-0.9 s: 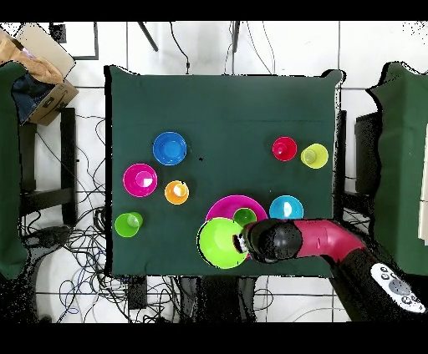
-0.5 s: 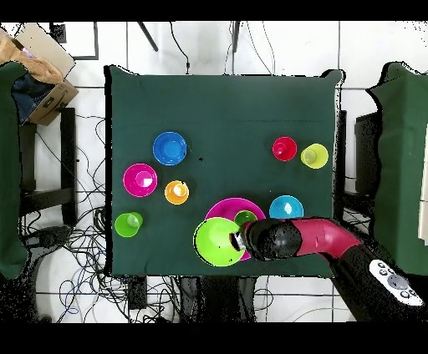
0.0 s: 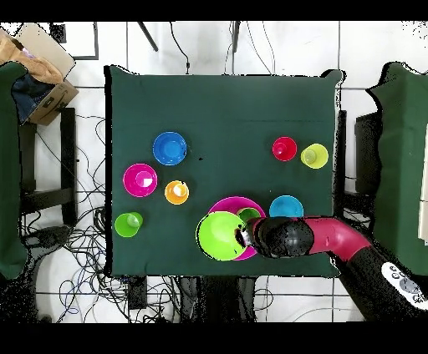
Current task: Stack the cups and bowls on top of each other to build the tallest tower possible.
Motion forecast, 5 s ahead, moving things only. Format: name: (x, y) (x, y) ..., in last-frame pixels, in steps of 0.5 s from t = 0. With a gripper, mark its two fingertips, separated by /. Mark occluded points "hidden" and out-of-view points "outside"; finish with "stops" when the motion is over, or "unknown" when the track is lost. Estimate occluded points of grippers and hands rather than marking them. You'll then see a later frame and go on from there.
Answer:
lime green bowl: (221, 236) (220, 234) (220, 233) (220, 232) (223, 227) (227, 225) (236, 228) (240, 230) (238, 233) (234, 237) (238, 235)
robot gripper: (237, 236)/(245, 236) (235, 234)/(243, 234) (235, 234)/(243, 233) (235, 233)/(243, 232) (238, 228)/(247, 226) (242, 226)/(250, 224) (251, 229)/(259, 227) (256, 230)/(264, 228) (252, 232)/(260, 230) (246, 234)/(254, 232) (251, 233)/(259, 231)

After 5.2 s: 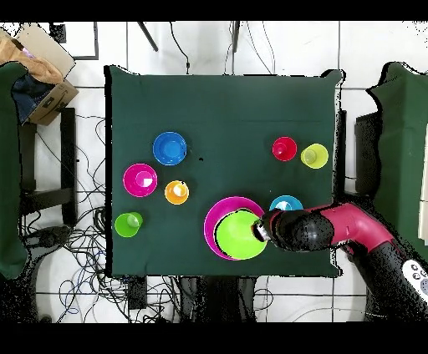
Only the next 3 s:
lime green bowl: (241, 234) (247, 231) (249, 230) (248, 231) (247, 231) (246, 229) (246, 227)
robot gripper: (254, 233)/(262, 230) (261, 228)/(268, 225) (261, 228)/(269, 224) (260, 228)/(267, 224) (258, 227)/(266, 224) (256, 227)/(264, 223) (254, 226)/(262, 222)

